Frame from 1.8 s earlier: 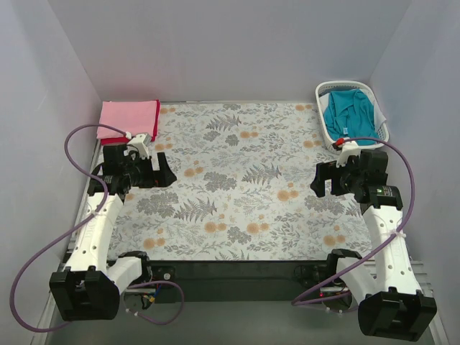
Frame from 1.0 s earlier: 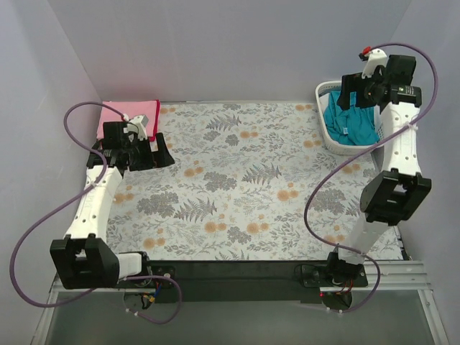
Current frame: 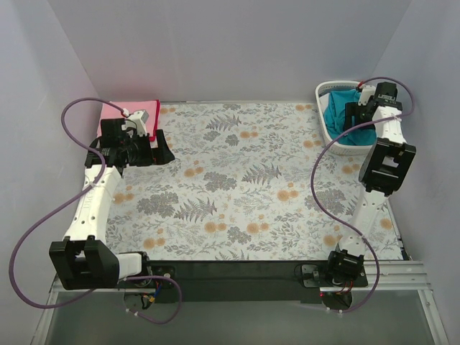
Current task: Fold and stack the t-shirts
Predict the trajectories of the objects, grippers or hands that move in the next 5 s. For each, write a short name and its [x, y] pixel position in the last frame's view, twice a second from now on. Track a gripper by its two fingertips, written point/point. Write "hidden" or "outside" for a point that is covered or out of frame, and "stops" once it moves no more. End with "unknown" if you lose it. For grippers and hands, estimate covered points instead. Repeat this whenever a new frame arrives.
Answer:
teal t-shirt: [350, 117] [349, 117] [360, 86] [313, 87] [274, 129] [236, 175] [236, 175] [233, 176] [232, 174] [225, 173] [220, 174]
robot's left gripper: [151, 159]/[174, 157] [151, 158]/[174, 156] [150, 157]/[174, 155] [149, 152]/[173, 149] [156, 149]/[178, 150] [201, 165]/[211, 177] [226, 181]/[235, 191] [230, 186]/[233, 187] [217, 169]/[218, 169] [185, 158]/[186, 159] [179, 159]/[180, 159]
robot's right gripper: [344, 129]/[361, 128] [352, 126]/[352, 126] [373, 64]/[373, 64] [331, 61]/[331, 61] [263, 157]/[275, 139] [271, 195]/[279, 189] [263, 198]/[269, 196] [255, 194]/[257, 194] [258, 191]/[258, 191] [256, 180]/[264, 177] [241, 196]/[249, 192]

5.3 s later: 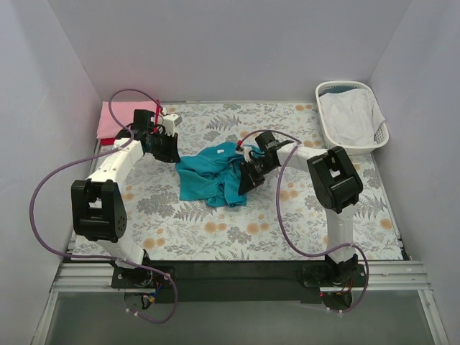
teal t-shirt: [218, 175] [223, 167] [224, 167] [220, 172] [218, 176] [227, 174] [234, 172] stops
robot's left gripper: [180, 160]/[181, 160] [172, 157]/[173, 157] [161, 168]/[162, 167] [153, 179]/[154, 179] [150, 188]/[155, 187] [153, 183]/[161, 186] [168, 209]/[173, 215] [169, 205]/[175, 212] [177, 212]/[183, 220] stops
robot's right gripper: [239, 193]/[240, 193] [270, 165]/[270, 165] [278, 161]/[278, 161] [288, 197]/[288, 197] [283, 191]/[295, 188] [283, 195]/[283, 195] [281, 140]/[281, 140] [284, 154]/[296, 147] [300, 203]/[303, 199] [300, 207]/[303, 202] [303, 209]/[305, 205]

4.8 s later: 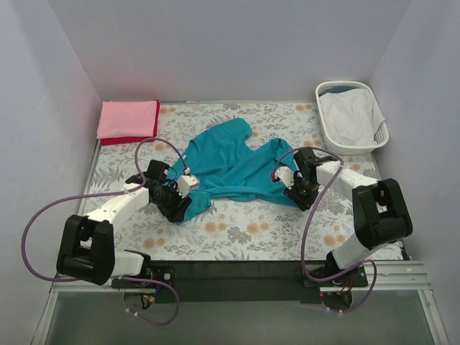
teal t-shirt: [235, 170] [235, 170] [234, 169] [233, 168] [234, 150] [225, 131] [211, 117] [218, 142] [225, 169] [233, 195] [236, 206]
robot's left gripper: [177, 212]/[183, 220] [177, 213]/[182, 221] [178, 218]/[182, 227] [180, 220]/[181, 221] [164, 124]/[166, 125] [122, 68]/[125, 69] [14, 70]/[19, 71] [121, 122]/[124, 123] [165, 153]/[167, 153] [173, 138]/[174, 138] [173, 137]/[174, 137]
robot's right gripper: [302, 210]/[305, 205] [304, 206]/[304, 206] [303, 204]/[303, 204] [302, 199]/[302, 199] [310, 136]/[310, 136] [336, 89]/[336, 89] [412, 56]/[412, 56] [327, 106]/[327, 106] [294, 150]/[294, 150] [292, 135]/[292, 135] [295, 134]/[295, 134]

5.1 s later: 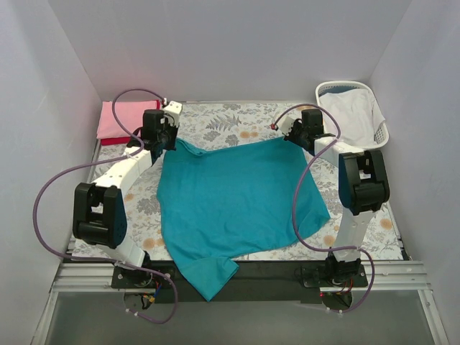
teal t-shirt: [236, 206] [236, 207] [237, 210] [237, 213] [237, 214] [236, 215] [236, 216] [236, 216] [234, 212] [231, 208] [230, 206]
robot's left gripper: [172, 139]/[174, 139] [174, 159]/[176, 160] [176, 178]/[177, 178] [176, 193]/[178, 194] [174, 190]/[175, 190] [173, 193]/[174, 194] [174, 204]/[176, 205] [169, 199]/[179, 204] [171, 192]/[176, 192] [170, 171]/[175, 172] [195, 165]/[202, 168]
robot's right gripper: [297, 135]/[297, 135] [298, 135]/[298, 135] [303, 141]/[303, 141] [303, 152]/[303, 152] [305, 155]/[305, 155] [305, 167]/[305, 167] [306, 172]/[306, 172] [307, 169]/[310, 157] [295, 166]/[297, 164] [294, 167]/[297, 163] [299, 168]/[301, 163]

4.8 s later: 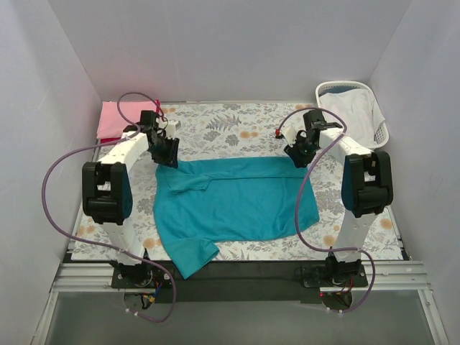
robot's left gripper: [173, 166]/[178, 167] [201, 179]/[208, 182] [198, 186]/[206, 189] [197, 187]/[204, 190] [201, 190]/[206, 192] [202, 188]/[206, 190] [204, 186]/[208, 188] [205, 186]/[209, 188] [205, 186]/[209, 188] [207, 189]/[211, 191] [207, 189]/[208, 190]
robot's right gripper: [297, 167]/[299, 162] [301, 176]/[304, 170] [302, 179]/[304, 174] [304, 176]/[304, 175] stops

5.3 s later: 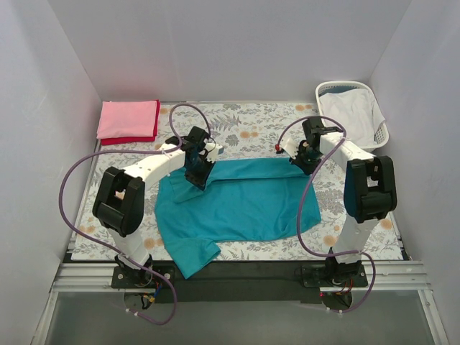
robot's left gripper: [203, 189]/[204, 190] [200, 196]/[202, 196] [197, 191]/[203, 193] [168, 170]/[174, 170] [161, 167]/[168, 166] [170, 193]/[178, 194] [170, 196]/[179, 199] [174, 198]/[176, 198] [170, 198]/[178, 201] [174, 201]/[176, 202] [176, 209]/[178, 210]
robot's right gripper: [307, 174]/[307, 174] [308, 181]/[308, 181] [306, 183]/[306, 183] [304, 184]/[304, 184] [300, 185]/[302, 179] [288, 166]/[291, 161] [285, 170]/[289, 166] stops

